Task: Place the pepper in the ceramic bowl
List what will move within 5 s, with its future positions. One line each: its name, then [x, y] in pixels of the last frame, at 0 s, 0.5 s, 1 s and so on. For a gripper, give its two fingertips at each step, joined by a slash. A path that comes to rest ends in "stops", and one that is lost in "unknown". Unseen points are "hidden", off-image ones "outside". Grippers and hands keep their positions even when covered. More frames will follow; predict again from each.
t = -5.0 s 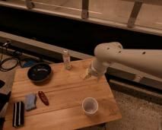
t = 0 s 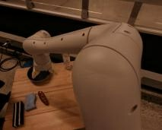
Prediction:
robot's right gripper: [35, 78]/[56, 74] [31, 81]/[52, 77] [29, 84]/[49, 80] [27, 86]/[47, 82] [25, 88]/[45, 85] [29, 91]/[49, 88] [33, 94]/[52, 93] [32, 95]/[51, 94] [31, 95]/[49, 94] [33, 96]/[51, 94] [35, 99]/[53, 97]

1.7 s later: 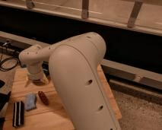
dark red pepper: [43, 98] [43, 98] [43, 98] [43, 98] [43, 98] [43, 98] [43, 98] [43, 97] [42, 95] [42, 92] [41, 90]
robot's right gripper: [27, 87]/[47, 83] [26, 88]/[46, 85] [33, 93]/[52, 92] [31, 94]/[50, 93] [31, 95]/[50, 94] [31, 95]/[50, 94] [34, 97]/[52, 95] [35, 100]/[53, 98] [37, 101]/[55, 99] [40, 101]/[50, 100] [41, 100]/[50, 99]

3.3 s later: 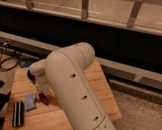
dark red pepper: [43, 98] [43, 96] [42, 93] [41, 91] [41, 88] [40, 86] [39, 83] [39, 81] [38, 79] [37, 76] [37, 74]
robot's right gripper: [35, 99]/[53, 97] [37, 100]/[55, 99] [40, 100]/[52, 99] [40, 100]/[50, 99] [42, 97]/[45, 97] [40, 94]/[43, 94] [39, 90]/[41, 90] [36, 86]/[39, 86] [36, 81]/[38, 80] [36, 77]/[38, 77] [35, 75]/[38, 75]

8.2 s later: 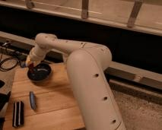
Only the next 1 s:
dark red pepper: [31, 66] [31, 67] [36, 66]
robot's right gripper: [29, 66]/[31, 66] [28, 66]/[32, 66] [34, 65]/[36, 65]

